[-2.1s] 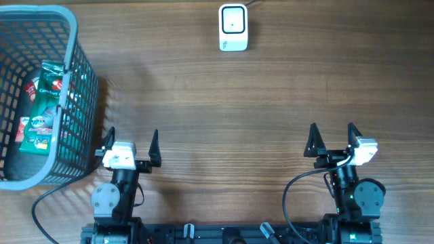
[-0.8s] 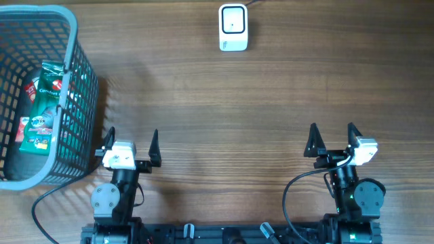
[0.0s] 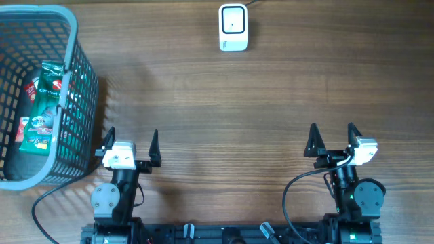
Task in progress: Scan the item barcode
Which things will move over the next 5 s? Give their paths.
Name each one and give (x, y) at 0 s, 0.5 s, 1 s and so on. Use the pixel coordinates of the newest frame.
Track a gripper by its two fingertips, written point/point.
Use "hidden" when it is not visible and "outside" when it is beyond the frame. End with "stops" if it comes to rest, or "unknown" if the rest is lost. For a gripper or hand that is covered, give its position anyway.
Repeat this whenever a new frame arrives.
green 3M gloves pack: (45, 108) (45, 108) (45, 108) (45, 108) (45, 108) hidden (45, 108) (45, 108) (45, 108) (45, 98) (41, 81)
robot's left gripper: (116, 128)/(154, 131) (116, 128)/(154, 131) (124, 121)/(156, 127) (109, 95)/(146, 103) (95, 51)/(135, 46) (7, 70)/(44, 35) outside (21, 139)/(32, 103) (35, 160)/(43, 124) (62, 141)/(71, 111) (52, 83)/(52, 83)

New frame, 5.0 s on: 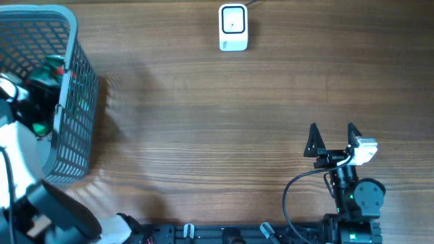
green 3M gloves pack: (45, 85) (51, 59) (220, 97) (255, 127) (261, 132) stops
small jar with green lid: (40, 123) (40, 123) (40, 123) (40, 123) (40, 123) (40, 123) hidden hidden hidden hidden (122, 68)
robot's left gripper: (58, 88)/(58, 88) (24, 69)/(24, 69) (200, 110)/(200, 110) (231, 122)/(238, 124) (159, 72)/(194, 69) outside/(0, 80) (21, 136)/(38, 104) (40, 136)/(60, 109) (43, 133)/(55, 118) outside/(9, 68) (158, 77)/(179, 71)

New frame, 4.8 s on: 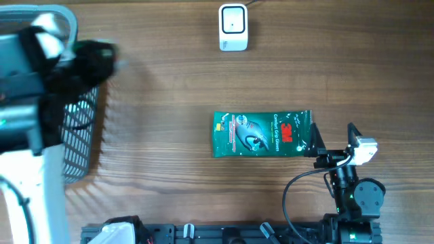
small jar with green lid: (98, 54) (158, 88) (205, 115) stops
mint green wipes packet: hidden hidden (72, 94) (72, 94) (72, 94) (72, 94) (72, 94) (68, 93) (47, 85) (54, 87) (104, 106)
robot's left gripper: (96, 63)/(115, 51) (183, 97)/(202, 94) (190, 113)/(222, 109) (22, 66)/(57, 29) (12, 130)/(25, 92) (48, 128)/(62, 99) (67, 115)/(82, 90) (75, 105)/(76, 105) (42, 97)/(42, 97) (76, 110)/(76, 110) (143, 129)/(144, 129)

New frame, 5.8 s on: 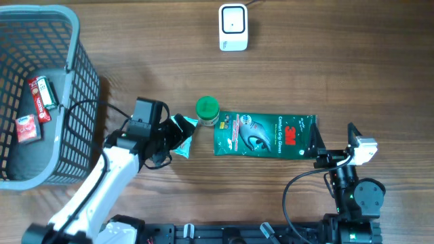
red Nescafe stick sachet: (39, 100) (39, 100) (39, 100) (39, 100) (39, 100) (35, 96) (31, 92) (27, 87) (28, 88) (43, 104) (43, 104)
robot's left gripper: (171, 148)/(193, 128) (136, 110)/(164, 90) outside/(16, 47) (4, 108)/(30, 81) (40, 99)/(62, 84) (45, 102)/(64, 88) (50, 96)/(53, 95) (23, 82)/(28, 79) (26, 83)/(29, 81) (22, 83)/(29, 78) (40, 106)/(68, 90)

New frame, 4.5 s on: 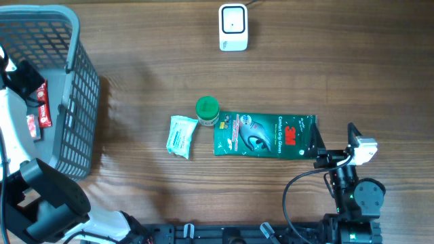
slim green and white pack: hidden hidden hidden hidden (39, 73) (108, 94) (205, 147) (210, 182) stops
robot's left gripper: (22, 83)/(29, 78) (40, 106)/(68, 90) (77, 114)/(87, 110) (78, 109)/(82, 105) (37, 76)/(44, 73) (123, 83)/(131, 83) (214, 141)/(220, 144) (193, 112)/(223, 132) (27, 71)/(68, 45) (9, 134)/(18, 96) (33, 152)/(35, 120)

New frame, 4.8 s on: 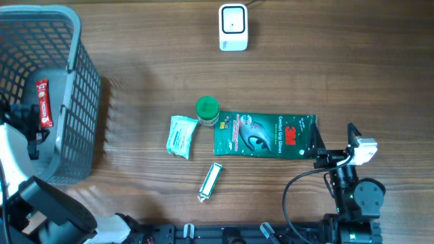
small jar with green lid: (207, 111) (207, 111) (207, 111) (207, 111) hidden hidden (199, 100) stops
small red and white packet: hidden hidden hidden (41, 58) (172, 94) (251, 117) stops
robot's left gripper: (30, 149)/(33, 116) (31, 153)/(33, 124) (32, 138)/(32, 138) (55, 71)/(55, 71) (240, 108)/(240, 108) (238, 116)/(258, 116) (169, 74)/(204, 67) outside/(16, 63) (13, 119)/(32, 87) (29, 123)/(47, 96) (36, 121)/(50, 106)

